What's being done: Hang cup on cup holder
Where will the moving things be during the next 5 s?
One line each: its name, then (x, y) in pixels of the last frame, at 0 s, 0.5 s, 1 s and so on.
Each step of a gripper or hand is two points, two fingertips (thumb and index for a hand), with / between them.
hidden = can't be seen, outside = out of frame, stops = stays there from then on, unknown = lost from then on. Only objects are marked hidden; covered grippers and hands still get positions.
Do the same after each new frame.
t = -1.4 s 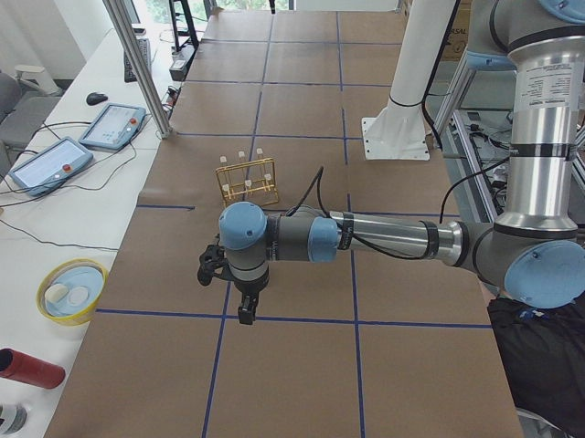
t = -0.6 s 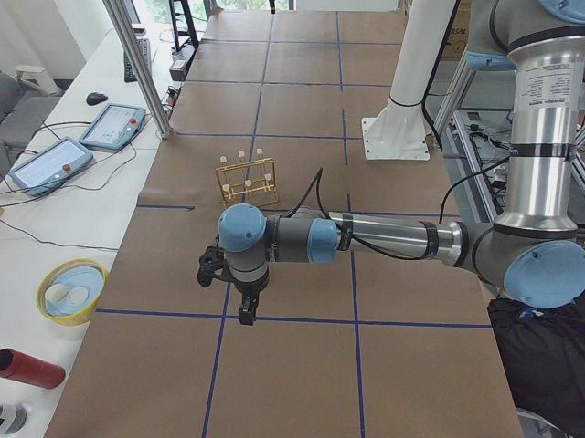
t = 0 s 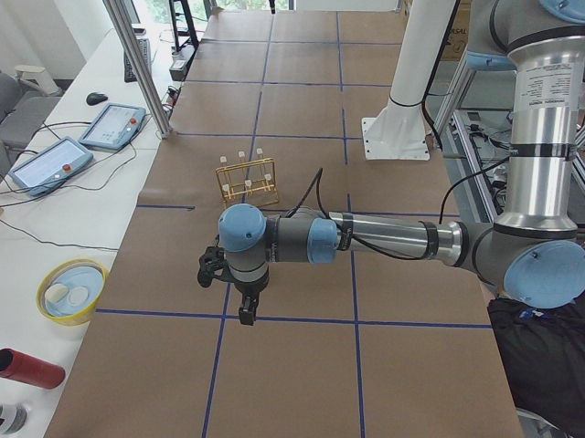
robot's left gripper: (252, 318)/(260, 285) (251, 317)/(259, 284) (247, 316)/(255, 283) (239, 312)/(247, 279) (230, 303)/(238, 271) (226, 279)/(234, 250) (232, 243)/(238, 218) (245, 228)/(248, 204) (253, 232)/(254, 208) (250, 242)/(252, 218) (250, 250)/(251, 227)

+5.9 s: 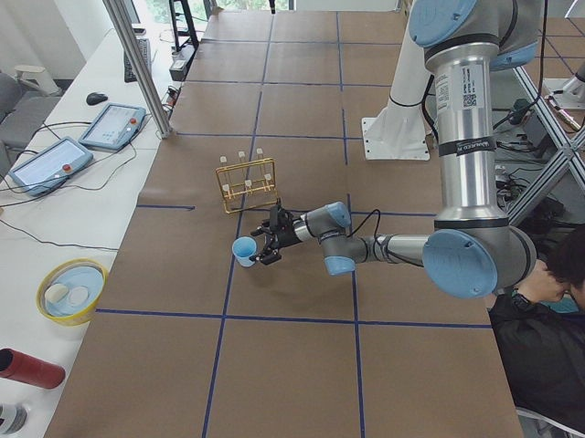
light blue cup: (245, 252) (245, 252) (245, 252) (244, 251) (242, 251) (241, 251) (240, 251) (241, 236) (242, 219) (247, 200) (247, 189)
human hand on the right: (563, 292)/(567, 281) (565, 293)/(570, 283) (567, 294)/(573, 284) (562, 289)/(568, 286) (557, 279)/(564, 282) (566, 271)/(573, 268) (575, 263)/(582, 254) (578, 260)/(583, 250) (579, 257)/(583, 246) (525, 293)/(520, 287) (510, 295)/(505, 290)
robot's left gripper: (250, 259)/(252, 236) (248, 259)/(250, 237) (246, 265)/(248, 243) (242, 267)/(243, 246) (240, 268)/(241, 247) (241, 270)/(242, 248) (241, 269)/(241, 251) (237, 258)/(238, 243) (239, 238)/(241, 222) (242, 218)/(247, 205) (237, 206)/(244, 200)

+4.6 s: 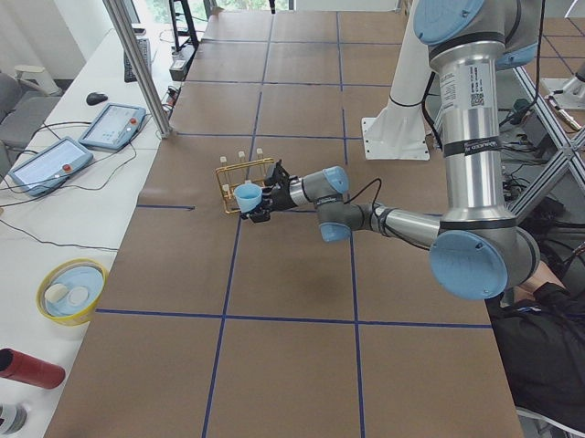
light blue cup: (248, 198) (247, 187) (249, 180) (253, 175) (258, 170) (262, 167) (264, 166) (265, 169) (266, 171) stops
human hand on the right: (517, 297)/(512, 292) (509, 294)/(504, 290) (506, 293)/(501, 289) (505, 293)/(499, 288) (503, 292)/(498, 287) (502, 291)/(497, 285) (501, 290)/(497, 284) (502, 290)/(497, 284) (504, 290)/(500, 283) (508, 289)/(504, 282) (510, 288)/(505, 281)
robot's left gripper: (241, 216)/(247, 204) (237, 204)/(244, 199) (234, 188)/(243, 193) (241, 179)/(247, 193) (248, 163)/(252, 183) (253, 156)/(255, 177) (254, 158)/(255, 178) (255, 161)/(256, 180) (255, 164)/(256, 183) stops

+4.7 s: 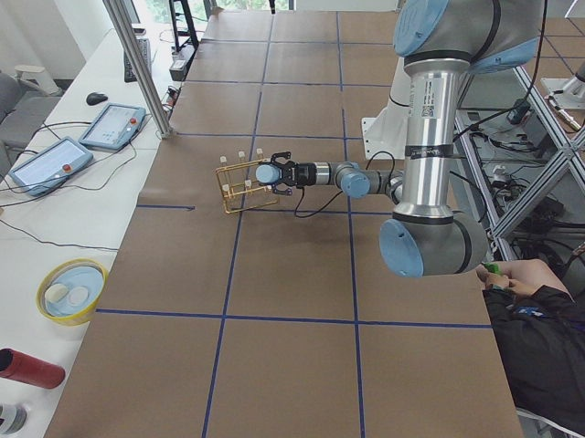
light blue cup: (268, 173) (269, 175) (269, 176) (269, 179) (268, 184) stops
robot's left gripper: (258, 165)/(259, 184) (260, 166)/(260, 184) (261, 169)/(261, 187) (262, 167)/(262, 188) (263, 164)/(263, 189) (264, 163)/(265, 190) (266, 168)/(265, 195) (266, 186)/(266, 200) (269, 199)/(269, 193) (276, 199)/(278, 180) (266, 197)/(271, 177)

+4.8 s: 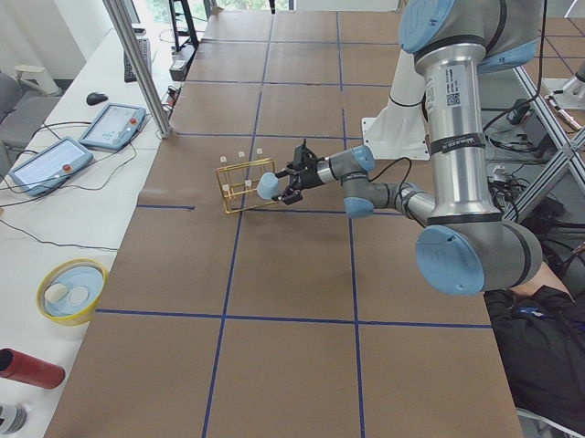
robot's left gripper: (272, 199)/(275, 178) (253, 198)/(264, 180) (232, 215)/(248, 198) (232, 256)/(246, 234) (242, 302)/(252, 273) (256, 313)/(261, 280) (252, 308)/(257, 276) (252, 309)/(257, 277) (255, 312)/(259, 279) (259, 324)/(262, 291) (256, 319)/(259, 286)

